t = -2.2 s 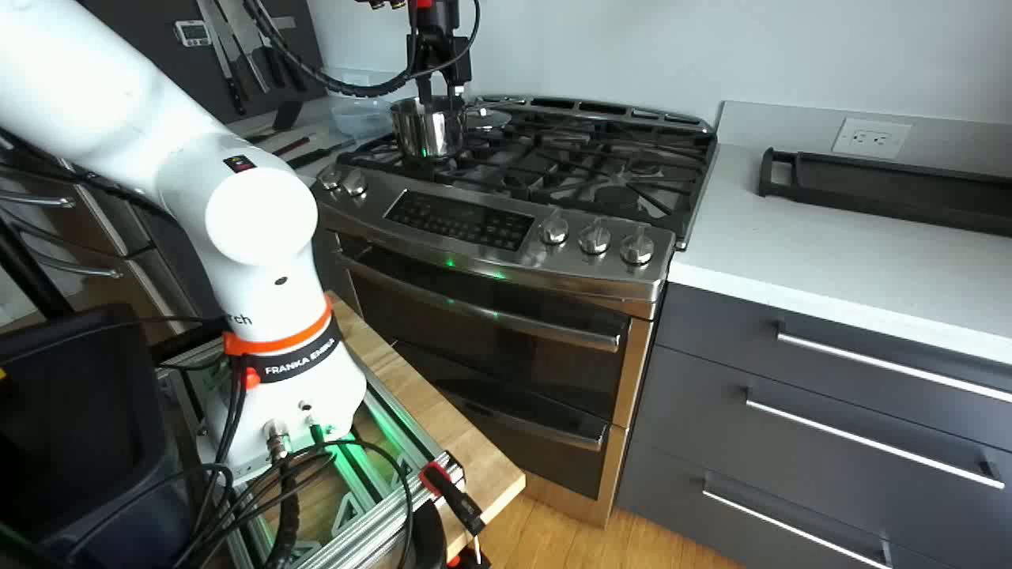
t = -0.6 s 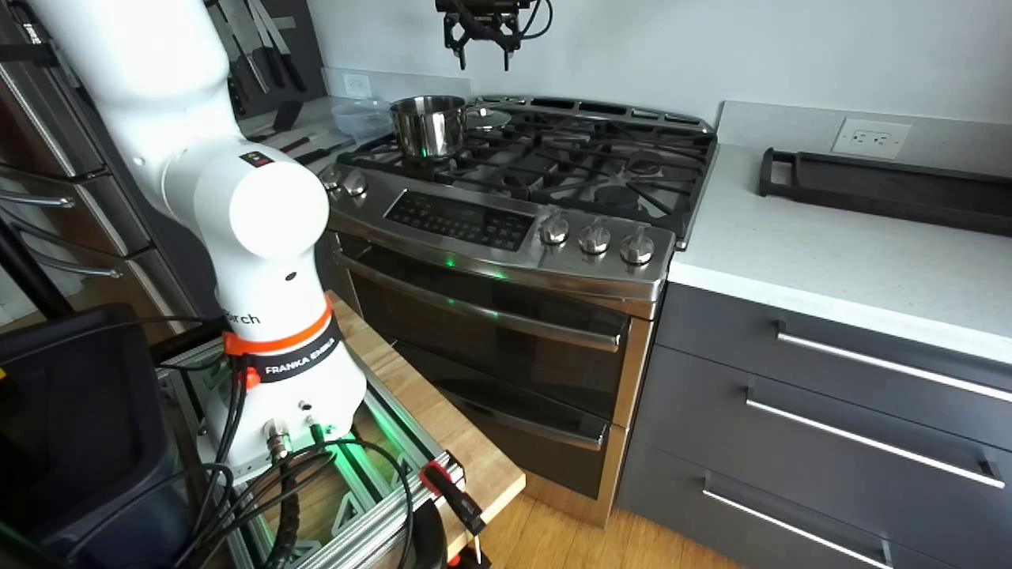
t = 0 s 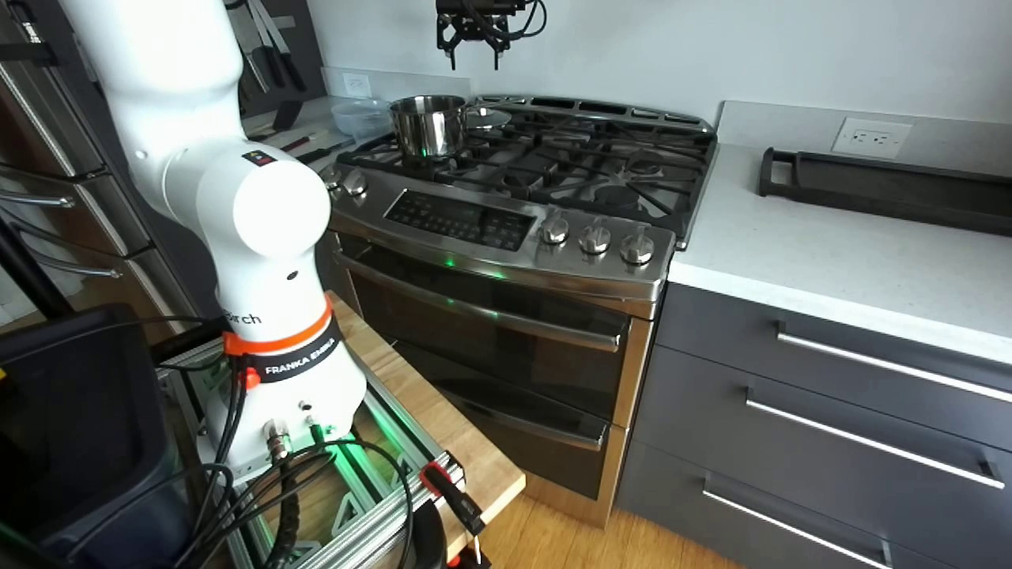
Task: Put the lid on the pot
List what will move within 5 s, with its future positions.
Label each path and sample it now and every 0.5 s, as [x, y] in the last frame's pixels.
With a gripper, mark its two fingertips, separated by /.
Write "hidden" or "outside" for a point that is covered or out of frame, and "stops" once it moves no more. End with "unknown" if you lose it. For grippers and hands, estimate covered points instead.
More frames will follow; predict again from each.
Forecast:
glass pot lid: [481, 119] [481, 119] [481, 119] [481, 119] [481, 119] [481, 118] [484, 115] [490, 102] [480, 76] [465, 65] [448, 56]
gripper: [495, 69]/[456, 69] [503, 70]/[467, 73] [501, 84]/[467, 84] [495, 95]/[462, 94] [490, 106]/[469, 104] [483, 107]/[478, 107] [486, 106]/[481, 105] [490, 88]/[485, 88] [482, 64]/[477, 64] [463, 43]/[458, 43] [447, 41]/[442, 41]

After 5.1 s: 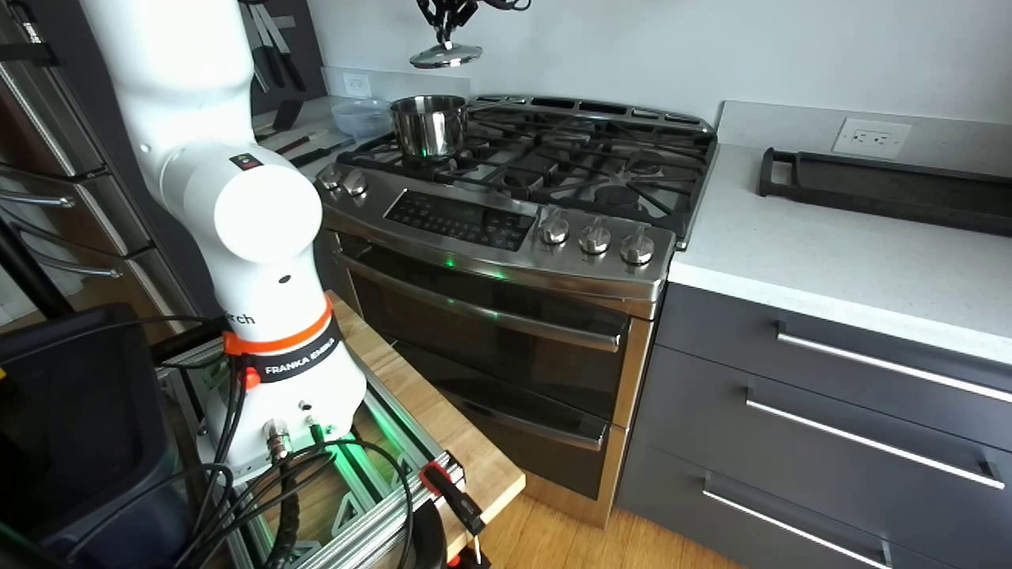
glass pot lid: [446, 55] [442, 68] [438, 81] [432, 89] [430, 94] stops
gripper: [446, 41]/[440, 42] [441, 49]/[435, 49] [439, 68]/[433, 67] [433, 76]/[427, 76] [428, 79]/[422, 79] [434, 82]/[427, 82] [428, 83]/[422, 83] [426, 84]/[420, 84] [427, 87]/[420, 86] [430, 86]/[417, 85] [438, 62]/[399, 60]

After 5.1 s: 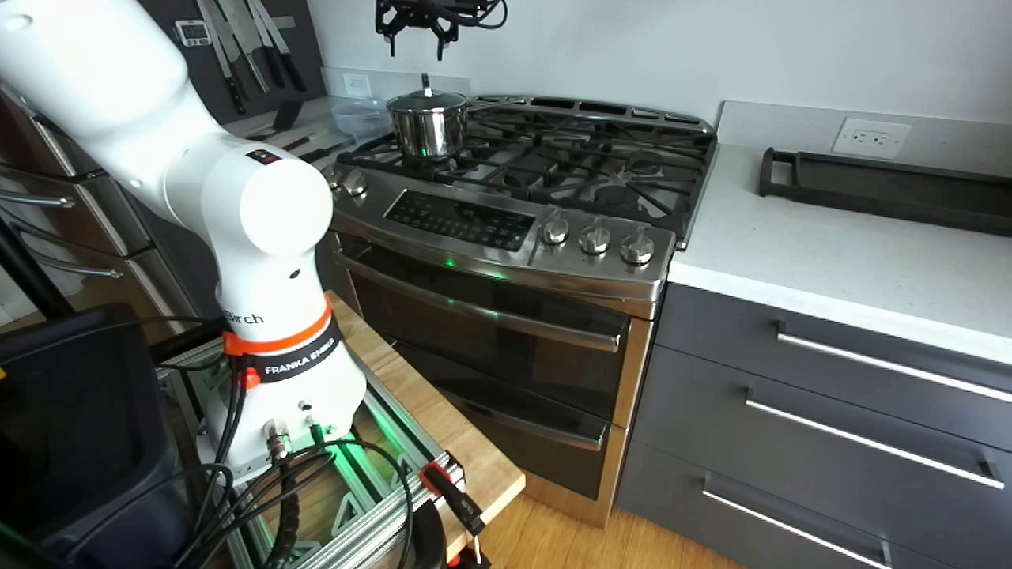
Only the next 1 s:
gripper: [437, 59]/[395, 56] [426, 26]/[377, 21] outside

